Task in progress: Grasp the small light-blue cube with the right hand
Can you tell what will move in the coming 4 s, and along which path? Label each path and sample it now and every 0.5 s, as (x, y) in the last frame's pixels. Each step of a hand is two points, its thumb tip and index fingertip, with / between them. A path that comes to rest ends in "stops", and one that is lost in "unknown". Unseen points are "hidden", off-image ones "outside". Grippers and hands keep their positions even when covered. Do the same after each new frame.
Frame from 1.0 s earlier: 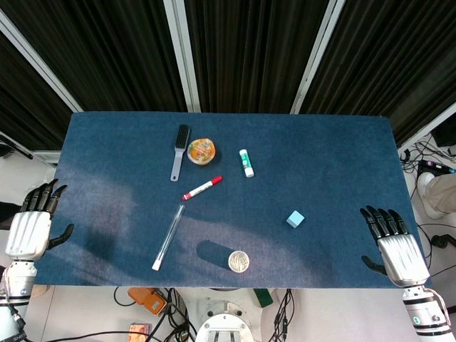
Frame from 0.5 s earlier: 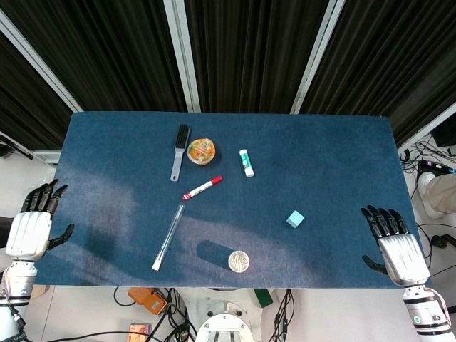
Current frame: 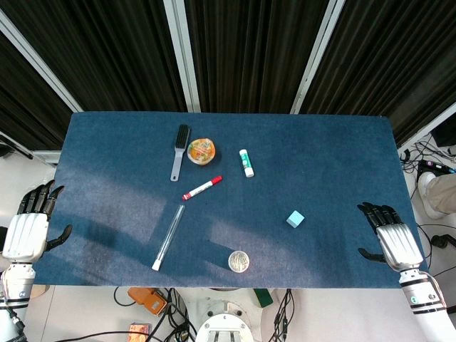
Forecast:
small light-blue cube: (295, 219) (295, 219) (295, 219) (294, 219) (291, 218) (281, 219) (275, 216) (270, 211) (270, 205)
right robot hand: (358, 249)/(358, 205) (337, 241)/(333, 208) (316, 232)/(314, 206) (303, 226)/(302, 202) (295, 225)/(293, 201) (286, 225)/(285, 207) (279, 222)/(278, 206) (274, 218)/(274, 202) (273, 212)/(274, 196)

